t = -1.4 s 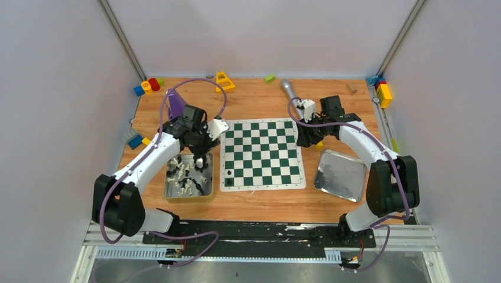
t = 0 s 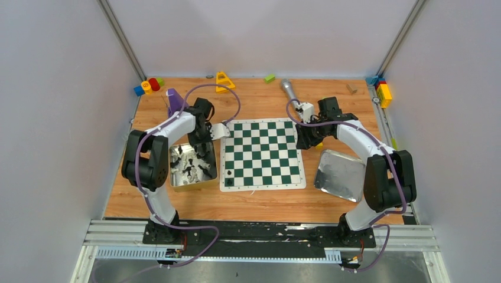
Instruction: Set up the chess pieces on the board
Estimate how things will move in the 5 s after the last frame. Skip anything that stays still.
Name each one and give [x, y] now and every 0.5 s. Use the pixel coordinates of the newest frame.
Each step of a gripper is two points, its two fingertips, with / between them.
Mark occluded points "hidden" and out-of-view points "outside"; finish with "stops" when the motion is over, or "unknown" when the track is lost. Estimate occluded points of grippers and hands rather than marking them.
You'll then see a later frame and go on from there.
robot's left gripper: [195, 144]/[195, 145] [193, 132]/[194, 140] [192, 129]/[196, 141] [176, 146]/[182, 153] [189, 145]/[195, 150] [206, 148]/[209, 155] [208, 153]/[209, 161] [210, 154]/[210, 163] [184, 145]/[188, 154] [175, 154]/[178, 161] [174, 154]/[177, 160]

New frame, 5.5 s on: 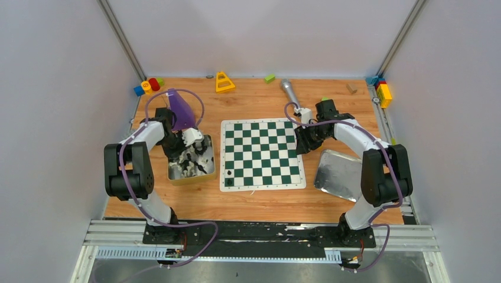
black chess piece: [174, 157] [171, 151] [224, 157] [265, 166] [288, 172] [288, 177] stops
robot's left gripper: [176, 156]/[176, 158] [176, 150]/[176, 150] [228, 157]/[228, 157] [282, 169]/[282, 169] [291, 171]/[291, 171] [291, 179]/[291, 179] [290, 180]/[290, 180] [290, 179]/[290, 179] [291, 174]/[289, 181] [282, 155]/[281, 166] [195, 137]/[203, 146]
robot's right gripper: [296, 153]/[301, 150] [296, 154]/[301, 151] [296, 153]/[301, 150] [304, 146]/[308, 144] stops

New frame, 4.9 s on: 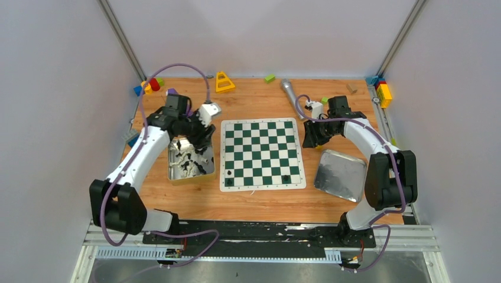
black chess piece: [200, 151] [200, 151] [200, 151] [200, 151] [200, 151] [200, 151] [200, 151] [200, 151] hidden hidden [238, 178]
robot's left gripper: [205, 135]/[212, 144] [177, 155]/[185, 163] [190, 142]/[195, 146] [197, 143]/[202, 146] [195, 143]/[200, 146] [195, 145]/[199, 148] [195, 148]/[199, 151] [197, 150]/[197, 150] [206, 143]/[206, 143] [236, 169]/[236, 170] [239, 178]/[239, 179]

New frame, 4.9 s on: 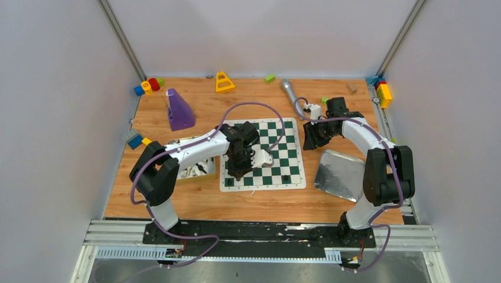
robot's left gripper: [239, 178]/[239, 179] [239, 179]/[239, 180] [240, 180]/[240, 182] [238, 170]/[239, 181] [208, 148]/[212, 156] [208, 155]/[209, 162] [211, 157]/[211, 164] [213, 153]/[213, 159] stops

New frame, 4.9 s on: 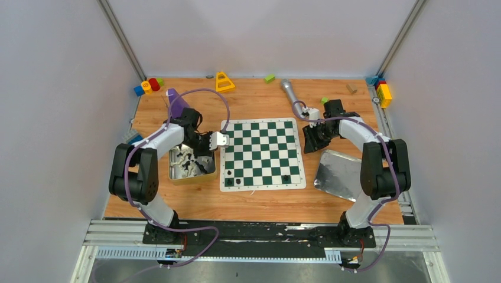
robot's left gripper: [212, 155]/[212, 156] [213, 156]/[213, 159] [215, 156]/[216, 159] [216, 156]/[216, 157] [214, 154]/[214, 154] [212, 150]/[212, 151] [235, 164]/[235, 164] [240, 169]/[240, 169] [239, 171]/[239, 171] [239, 171]/[239, 173] [237, 163]/[237, 169]

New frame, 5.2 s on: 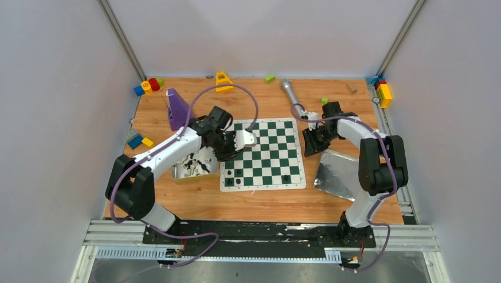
robot's left gripper: [232, 155]/[233, 161] [195, 142]/[200, 148] [181, 146]/[189, 153] [196, 151]/[200, 157] [200, 156]/[202, 164] [199, 157]/[201, 166] [200, 156]/[202, 165] [200, 159]/[202, 167] [204, 158]/[205, 166] [205, 161]/[205, 168] [203, 161]/[203, 164]

